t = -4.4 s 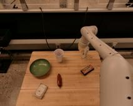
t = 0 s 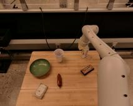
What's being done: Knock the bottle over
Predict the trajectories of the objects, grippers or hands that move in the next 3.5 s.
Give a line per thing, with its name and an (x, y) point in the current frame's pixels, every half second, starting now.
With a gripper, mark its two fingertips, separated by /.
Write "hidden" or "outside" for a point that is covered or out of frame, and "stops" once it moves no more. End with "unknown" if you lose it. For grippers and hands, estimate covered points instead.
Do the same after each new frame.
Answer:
clear plastic bottle: (85, 52) (85, 52) (85, 52) (85, 52) (85, 52) (87, 52) (88, 52) hidden
robot's right gripper: (79, 50)/(79, 49) (79, 50)/(79, 49) (79, 50)/(79, 49) (79, 50)/(79, 49) (81, 50)/(81, 49) (84, 49)/(83, 48) (86, 49)/(85, 48) (87, 49)/(87, 48)

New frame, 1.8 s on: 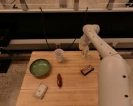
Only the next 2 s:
clear plastic bottle: (85, 52) (86, 52) (88, 52) hidden hidden
robot's right gripper: (80, 50)/(80, 49) (83, 49)/(82, 49) (85, 49)/(85, 48) (87, 49)/(87, 48) (87, 49)/(87, 49)

